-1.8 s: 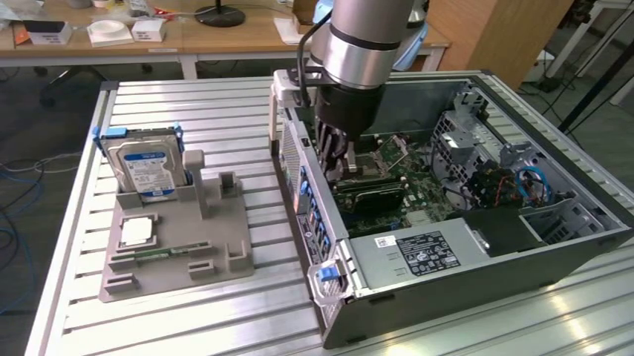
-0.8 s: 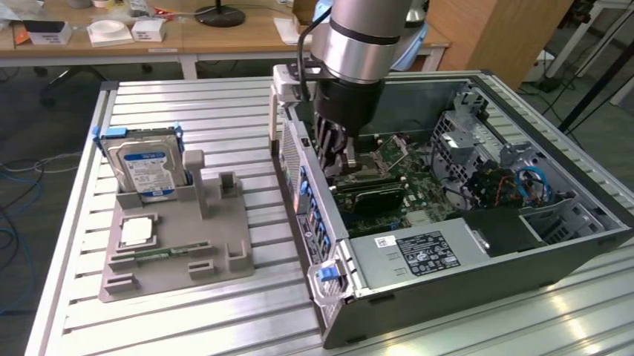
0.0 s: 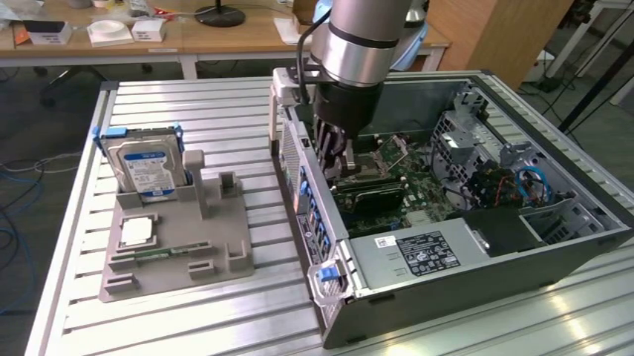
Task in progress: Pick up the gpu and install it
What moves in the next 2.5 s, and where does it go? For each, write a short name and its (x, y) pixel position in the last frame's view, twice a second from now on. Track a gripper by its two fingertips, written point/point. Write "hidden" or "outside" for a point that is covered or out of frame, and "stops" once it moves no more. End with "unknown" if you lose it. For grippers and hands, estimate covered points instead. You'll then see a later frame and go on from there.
gripper: (323, 188)/(323, 188) (322, 187)/(323, 187) (324, 183)/(324, 184) (334, 182)/(334, 182) (347, 179)/(347, 179) (356, 177)/(356, 178)

